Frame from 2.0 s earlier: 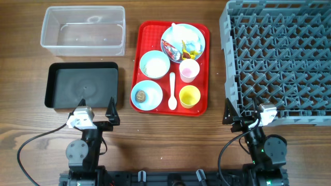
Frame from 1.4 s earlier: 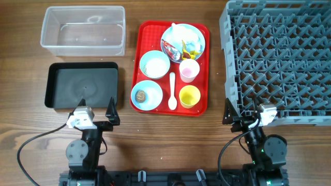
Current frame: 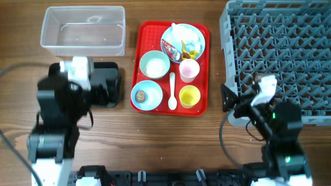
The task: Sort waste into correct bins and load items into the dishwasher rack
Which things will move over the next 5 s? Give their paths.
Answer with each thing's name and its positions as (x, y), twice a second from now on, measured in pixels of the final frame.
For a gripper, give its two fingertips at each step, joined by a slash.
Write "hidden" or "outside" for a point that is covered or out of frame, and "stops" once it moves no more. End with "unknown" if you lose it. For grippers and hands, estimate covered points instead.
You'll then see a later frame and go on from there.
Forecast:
light blue bowl: (147, 95) (146, 95) (146, 93) (142, 96) (103, 81) (98, 79) (106, 78) (140, 86) (153, 93) (154, 96) (154, 96)
brown food scrap: (140, 96) (140, 96) (140, 95) (138, 98) (100, 84) hidden (64, 99) stops
robot's left gripper: (92, 78)/(119, 80) (149, 87)/(170, 93) (161, 99)/(162, 99) (155, 104)/(155, 104) (108, 69)/(108, 69) (98, 71)/(98, 71) (105, 72)/(105, 72) (156, 86)/(156, 86) (162, 96)/(163, 96) (152, 61)/(173, 66) (157, 62)/(168, 66)
robot's right gripper: (222, 87)/(248, 81) (213, 82)/(234, 81) (215, 82)/(233, 81) (215, 82)/(234, 80) (216, 81)/(235, 80) (216, 81)/(236, 80) (216, 81)/(237, 80) (216, 78)/(236, 77) stops

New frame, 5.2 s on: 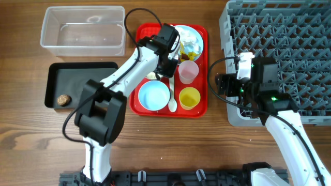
mint green bowl: (154, 66) (153, 66) (144, 69) (106, 81) (99, 83) (96, 72) (103, 65) (134, 60) (144, 60) (148, 61) (148, 61)
white rice: (154, 69) (154, 69) (144, 72) (105, 85) (94, 90) (93, 91) (92, 90) stops
robot's left gripper: (163, 68)/(171, 72) (168, 70)/(168, 70) (163, 64)/(163, 64) (119, 75)/(119, 75) (99, 75)/(99, 75) (93, 64)/(93, 64) (91, 61)/(91, 61) (129, 62)/(129, 62) (161, 65)/(161, 65) (148, 54)/(166, 60) (106, 65)/(135, 61)
robot's right gripper: (216, 78)/(236, 77) (216, 78)/(237, 77) (216, 78)/(237, 77) (216, 78)/(237, 77) (216, 78)/(237, 77) (215, 79)/(236, 78) (215, 80)/(235, 79) (215, 82)/(236, 81) (215, 82)/(236, 81) (211, 79)/(234, 77) (203, 78)/(224, 76)

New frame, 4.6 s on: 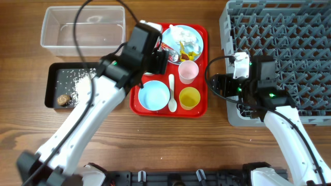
yellow cup: (190, 98) (190, 98) (191, 97) (179, 73) (172, 57) (175, 60) (176, 57) (177, 53) (176, 51) (224, 60) (272, 69)
robot's left gripper: (141, 50)/(163, 57) (114, 65)/(140, 62) (183, 90)/(188, 92) (178, 78)/(178, 78) (163, 57)/(163, 57) (165, 59)/(165, 59) (167, 58)/(167, 58) (169, 52)/(169, 52) (166, 52)/(172, 53) (146, 47)/(160, 47) (133, 48)/(153, 47)
robot's right gripper: (209, 79)/(230, 77) (203, 78)/(223, 77) (230, 68)/(252, 72) (223, 71)/(243, 74) (198, 65)/(196, 54) (186, 60)/(184, 49) (189, 55)/(187, 46) (179, 61)/(178, 52) (179, 59)/(178, 51) (246, 27)/(249, 26) (285, 52)/(298, 62)

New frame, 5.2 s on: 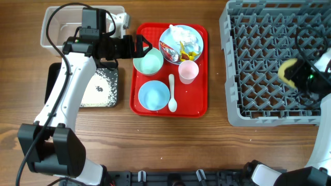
yellow cup: (291, 72) (287, 89) (280, 90) (279, 90) (277, 91) (273, 87) (269, 84) (269, 86) hidden (276, 89) (276, 89)
robot's left gripper: (131, 48)/(151, 47) (128, 49)/(149, 47) (128, 50)/(149, 48) (128, 51)/(149, 49) (128, 52)/(149, 50) (128, 53)/(149, 51) (130, 54)/(151, 53) (127, 56)/(149, 54) (126, 56)/(149, 54) (156, 59)/(178, 64) (176, 73)/(186, 77)
robot's right gripper: (287, 71)/(301, 82) (283, 84)/(297, 95) (276, 87)/(289, 97) (281, 66)/(304, 82) (264, 81)/(285, 93) (261, 63)/(281, 74) (252, 52)/(273, 63) (201, 71)/(223, 73) (206, 75)/(230, 78) (245, 39)/(272, 47) (253, 44)/(280, 53)

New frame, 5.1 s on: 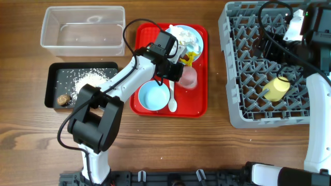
pink cup: (187, 77) (170, 50) (177, 48) (185, 50) (183, 48) (177, 26) (166, 16) (163, 14) (163, 11) (165, 9) (164, 18)
yellow wrapper: (188, 58) (188, 58) (187, 58) (187, 59) (187, 59) (187, 64) (187, 98) (187, 104) stops
robot's left gripper: (180, 75)/(182, 75) (163, 50)/(163, 50) (173, 52)/(174, 52) (177, 51)/(177, 51) (174, 52)/(179, 49) (175, 50)/(175, 50) (177, 50)/(182, 50) outside (143, 11)/(158, 11) (163, 17)/(166, 18) (166, 15)/(166, 15)
robot's right gripper: (253, 44)/(280, 53) (232, 43)/(252, 47) (191, 56)/(197, 49) (180, 59)/(185, 54) (180, 56)/(185, 51) (183, 53)/(187, 49) (216, 37)/(223, 35) (224, 46)/(232, 46) (226, 46)/(237, 49) stops

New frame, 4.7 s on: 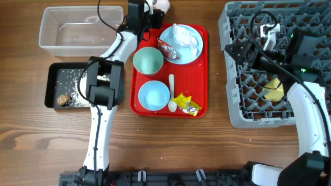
pink cup: (162, 5) (166, 31) (173, 49) (190, 47) (210, 40) (231, 32) (264, 32) (305, 61) (309, 85) (310, 88) (308, 90)
robot's left gripper: (165, 13)/(165, 13) (164, 10)/(164, 10) (171, 54)/(171, 54) (183, 53)/(183, 53) (183, 48)/(185, 53) (150, 29)/(158, 42) (140, 31)/(152, 42) (139, 35)/(152, 45) stops
robot's right gripper: (226, 48)/(238, 52) (225, 47)/(238, 48) (200, 62)/(201, 51) (189, 56)/(187, 44) (188, 53)/(187, 45) (198, 42)/(199, 35) (267, 30)/(277, 35) (293, 67)/(306, 80) (305, 79)/(318, 94) (313, 78)/(326, 92) (306, 78)/(325, 99)

